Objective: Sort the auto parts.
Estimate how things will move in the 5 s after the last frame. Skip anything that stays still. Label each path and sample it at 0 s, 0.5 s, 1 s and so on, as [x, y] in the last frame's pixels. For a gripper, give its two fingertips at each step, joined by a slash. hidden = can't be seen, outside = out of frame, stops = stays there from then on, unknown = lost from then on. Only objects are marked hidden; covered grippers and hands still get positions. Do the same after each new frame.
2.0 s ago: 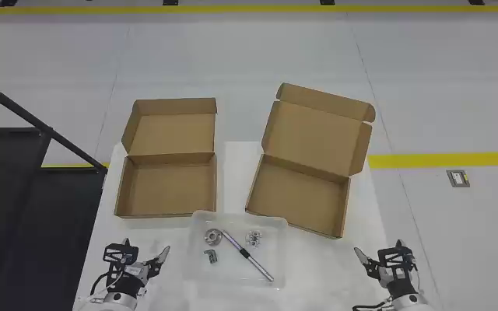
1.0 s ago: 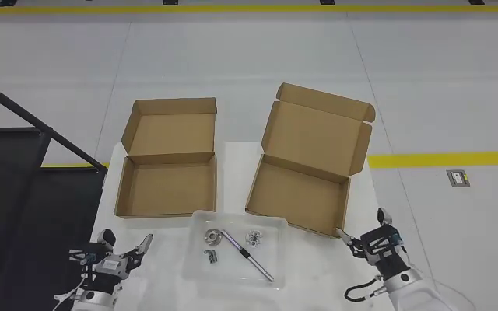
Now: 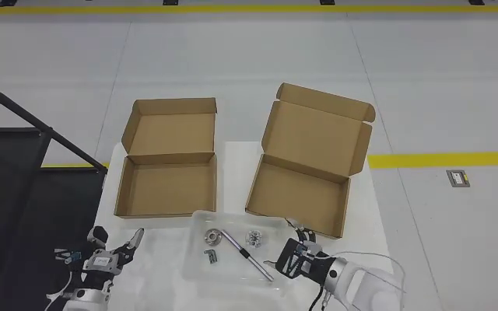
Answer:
robot's right gripper: [264, 266]/[289, 216] [248, 269]/[268, 224] [247, 268]/[268, 224] [248, 264]/[262, 216] [247, 269]/[258, 221] [246, 267]/[260, 223] [247, 258]/[259, 226] [242, 245]/[247, 228] [249, 204]/[259, 187] [272, 179]/[285, 169] [269, 181]/[281, 172]

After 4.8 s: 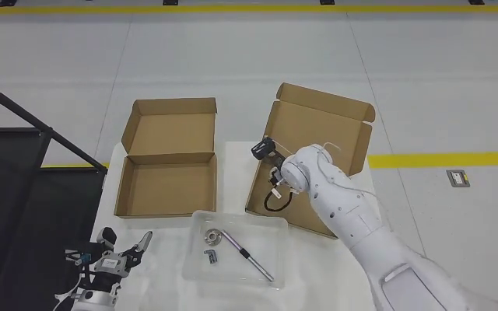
robot's right gripper: [271, 179]/[283, 170] [269, 184]/[283, 174] [256, 185]/[286, 164] [229, 201]/[259, 165] [221, 246]/[242, 198] [217, 254]/[238, 204] [221, 269]/[250, 230] [235, 260]/[252, 242] [236, 260]/[250, 246] [238, 257]/[247, 248] [234, 247]/[234, 246]

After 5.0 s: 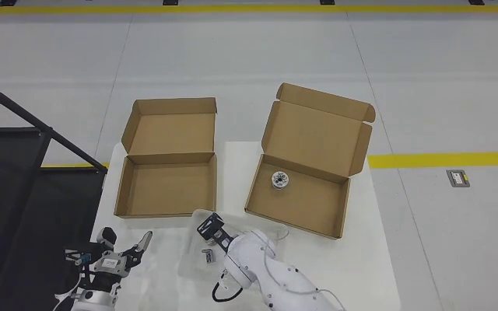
metal rod with black band: hidden [254, 212] [271, 201] [295, 185] [313, 196] hidden hidden hidden hidden hidden [309, 204]
robot's left gripper: [104, 229]/[152, 233] [104, 229]/[152, 233] [104, 229]/[152, 233] [104, 229]/[152, 233] [104, 229]/[152, 233] [104, 229]/[152, 233] [104, 229]/[152, 233] [104, 229]/[152, 233] [104, 229]/[152, 233] [138, 209]/[182, 238] [185, 200]/[203, 250]
robot's right gripper: [234, 247]/[234, 246] [249, 209]/[250, 208] [265, 195]/[266, 194] [283, 182]/[284, 182] [304, 188]/[305, 187] [310, 195]/[310, 195] [302, 197]/[320, 188] [281, 185]/[307, 168] [271, 193]/[311, 164] [250, 217]/[278, 171] [258, 253]/[270, 197]

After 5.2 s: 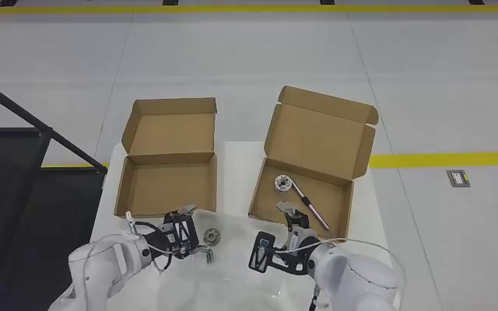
robot's left gripper: [192, 199]/[206, 249] [194, 200]/[207, 251] [219, 193]/[212, 240] [223, 195]/[214, 241] [221, 201]/[207, 243] [217, 200]/[201, 243] [216, 200]/[200, 243] [217, 200]/[200, 243] [223, 209]/[205, 253] [219, 216]/[197, 258] [217, 220]/[199, 254]
robot's right gripper: [269, 253]/[284, 200] [265, 254]/[278, 201] [279, 267]/[292, 212] [283, 268]/[299, 214] stops

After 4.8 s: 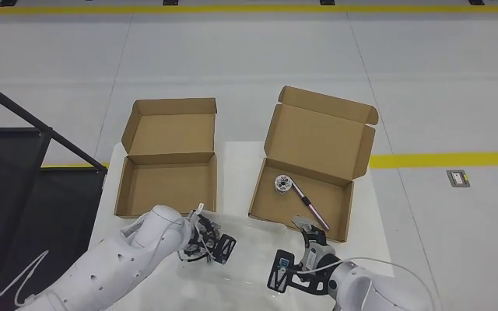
silver flange hub: [212, 236] hidden hidden hidden hidden hidden hidden hidden [172, 202] hidden hidden
robot's left gripper: [218, 218]/[198, 256] [217, 221]/[203, 248] [215, 226]/[204, 246] [215, 225]/[205, 245] [216, 227]/[207, 245] [213, 233]/[210, 239] [211, 215]/[210, 221] [174, 196]/[176, 203] [166, 198]/[168, 204] [135, 173]/[138, 178] [139, 174]/[142, 180]

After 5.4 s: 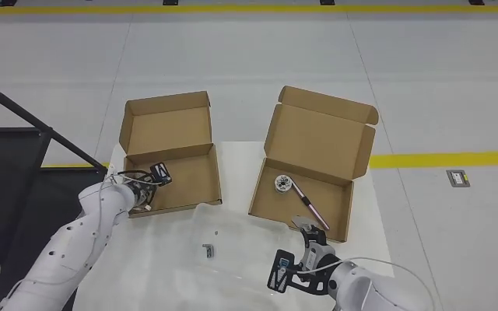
robot's left gripper: [147, 182]/[150, 188] [143, 169]/[155, 193] [154, 167]/[159, 191] [176, 191]/[173, 225] [207, 214]/[190, 251] [215, 212]/[187, 260] [226, 221]/[189, 256] [230, 232]/[190, 257] [236, 233]/[201, 255] [229, 242]/[197, 258] [227, 247]/[202, 259]

